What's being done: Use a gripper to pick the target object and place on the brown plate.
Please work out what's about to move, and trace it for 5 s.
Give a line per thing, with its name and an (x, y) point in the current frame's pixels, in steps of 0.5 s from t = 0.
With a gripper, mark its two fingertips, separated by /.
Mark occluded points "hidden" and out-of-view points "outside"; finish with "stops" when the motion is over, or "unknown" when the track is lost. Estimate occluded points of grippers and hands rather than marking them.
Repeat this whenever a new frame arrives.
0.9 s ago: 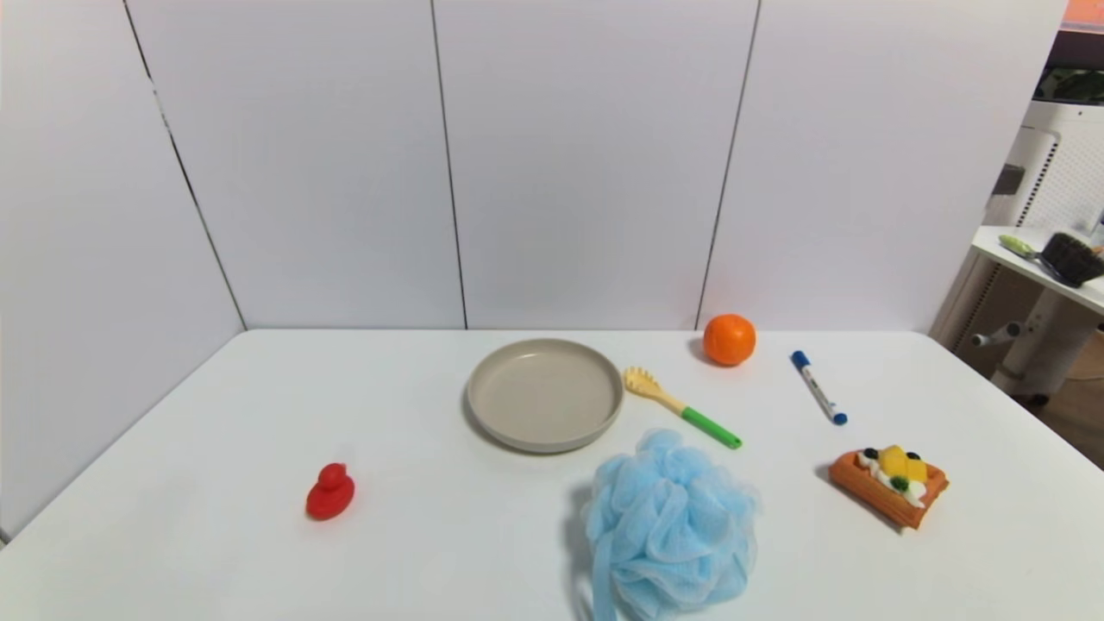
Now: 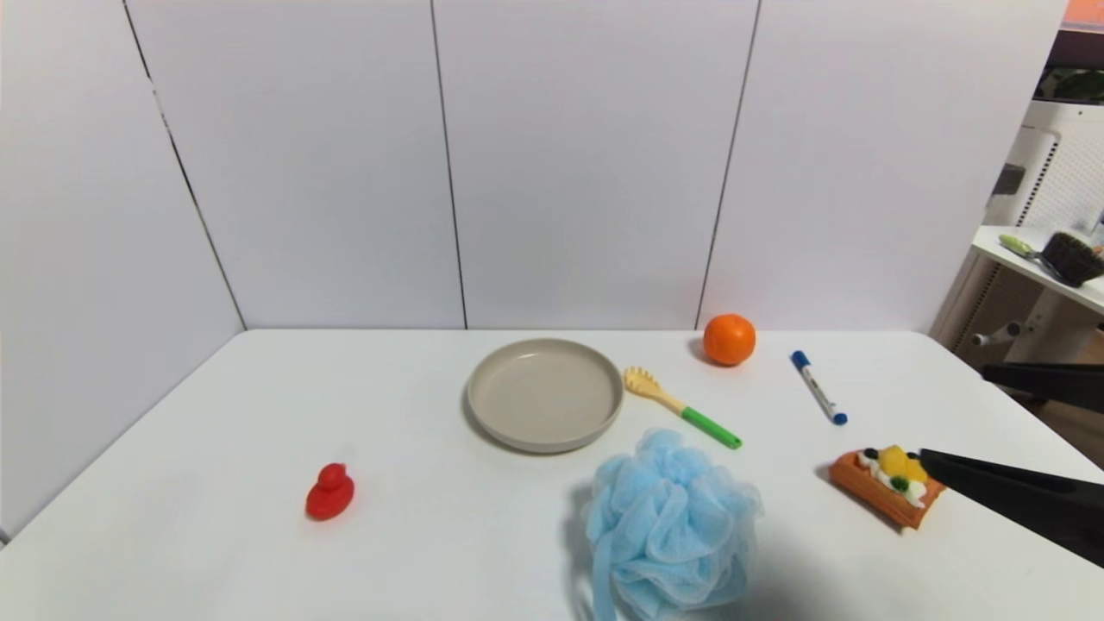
blue bath pouf: (671, 528) (671, 528) (671, 528) (672, 529) (675, 532) (677, 535) (672, 507) (654, 437) (605, 415) (557, 392) (521, 376)
robot's right gripper: (899, 460)/(959, 380) (704, 488)/(763, 419) (609, 461)/(697, 421) (612, 469)/(700, 432) (627, 508)/(719, 475) (632, 530)/(704, 508) (650, 523)/(686, 512) (649, 394)/(653, 393) (579, 297)/(583, 296) (535, 318)/(553, 315) (528, 322)/(581, 311)

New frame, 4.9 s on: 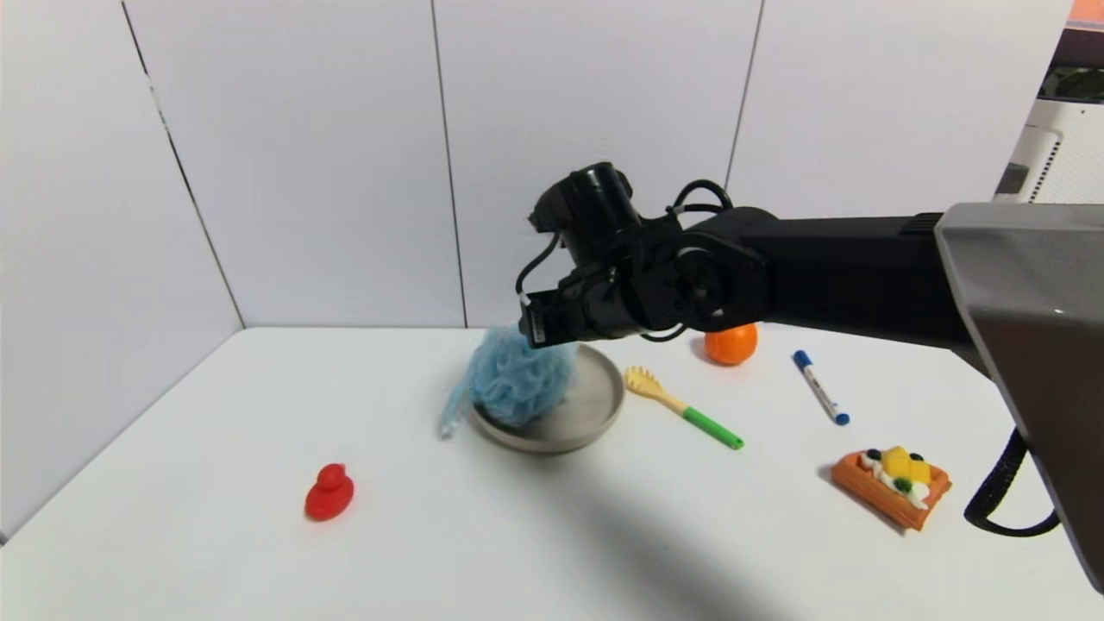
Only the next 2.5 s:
robot's right gripper: (525, 327)/(571, 317) (600, 309)/(673, 296) (962, 514)/(1071, 491) outside outside outside

